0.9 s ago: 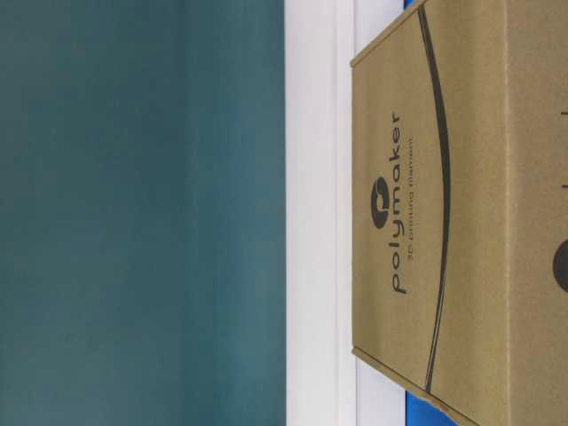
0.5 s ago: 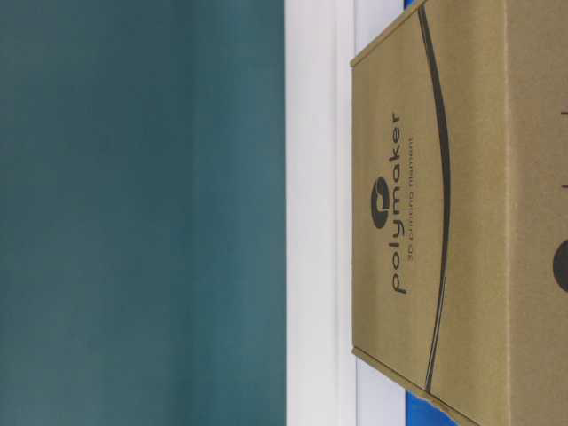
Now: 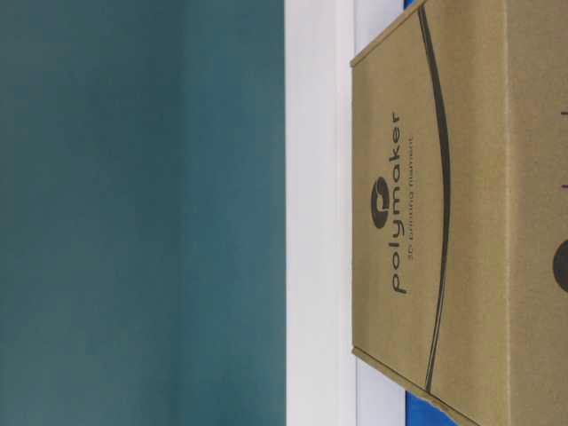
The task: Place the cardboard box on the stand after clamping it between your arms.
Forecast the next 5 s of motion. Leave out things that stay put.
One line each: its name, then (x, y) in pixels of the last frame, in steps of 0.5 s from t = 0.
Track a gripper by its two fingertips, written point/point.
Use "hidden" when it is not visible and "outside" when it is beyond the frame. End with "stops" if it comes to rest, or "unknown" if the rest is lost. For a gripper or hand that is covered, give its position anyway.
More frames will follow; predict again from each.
brown cardboard box: (488, 209) (488, 209) (488, 209) (488, 209) (434, 207) (341, 203) (248, 199) (228, 198) (247, 198) (241, 205) (231, 217)
left gripper: outside outside outside (435, 395)/(457, 422) (386, 393)/(406, 421) (302, 390)/(317, 418) (218, 387)/(229, 415) (202, 371)/(211, 394) (225, 355)/(234, 379) (224, 344)/(230, 362) (213, 339)/(219, 351)
right gripper: outside outside outside (430, 20)/(448, 0) (387, 21)/(403, 1) (312, 23)/(325, 2) (237, 26)/(247, 4) (232, 38)/(241, 17) (252, 56)/(260, 35) (255, 68)/(264, 47) (250, 99)/(259, 86)

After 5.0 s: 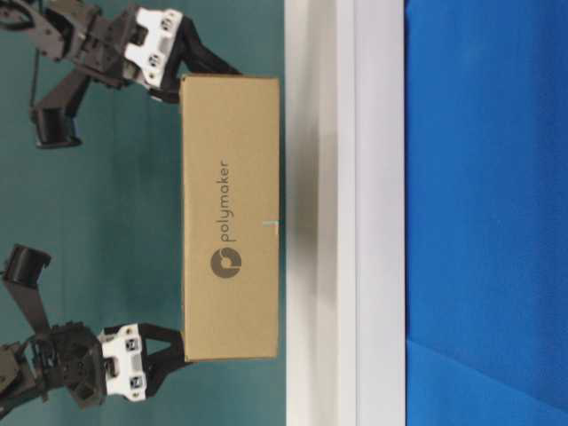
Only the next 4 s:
brown cardboard box: (231, 217) (245, 207) (278, 205) (283, 203) stops
left gripper: (213, 340)/(218, 351) (232, 323)/(236, 334) (263, 324)/(268, 336) (259, 322)/(265, 334) (221, 335)/(234, 345) (182, 349)/(203, 356) (123, 355)/(148, 361) (67, 394)/(77, 400) outside
right gripper: (250, 99)/(259, 86) (257, 99)/(263, 86) (281, 98)/(289, 83) (284, 90)/(293, 77) (252, 75)/(260, 64) (219, 59)/(228, 50) (178, 50)/(189, 43) outside outside

